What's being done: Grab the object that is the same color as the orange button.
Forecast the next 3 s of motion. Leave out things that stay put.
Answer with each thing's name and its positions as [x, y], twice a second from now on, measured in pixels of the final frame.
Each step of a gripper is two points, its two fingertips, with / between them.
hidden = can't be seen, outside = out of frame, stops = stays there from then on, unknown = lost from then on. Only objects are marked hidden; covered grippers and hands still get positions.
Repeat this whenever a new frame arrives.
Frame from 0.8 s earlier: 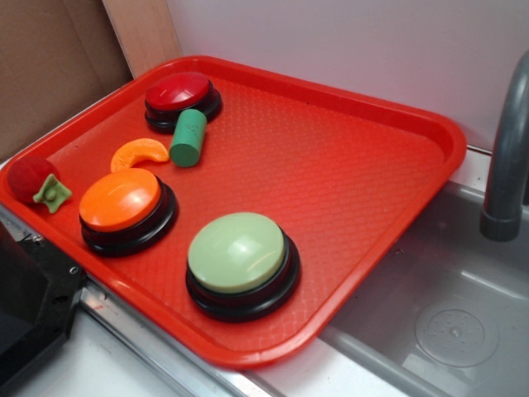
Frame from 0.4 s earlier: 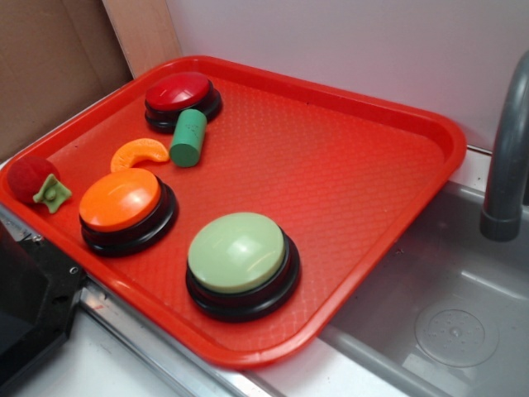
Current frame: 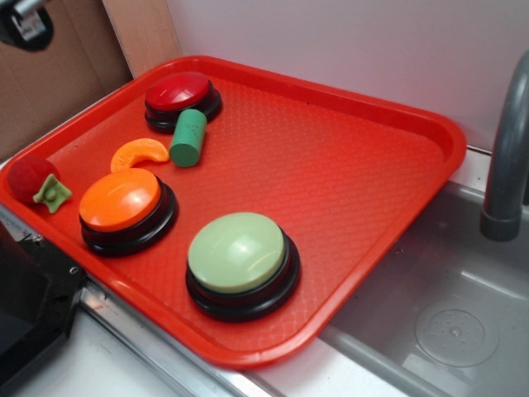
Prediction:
robot's right gripper: outside/[39, 36] [45, 79]/[82, 91] [86, 113]/[120, 126] [112, 142]/[143, 158] [136, 139]/[162, 155] [141, 141]/[158, 152] [124, 136]/[143, 145]

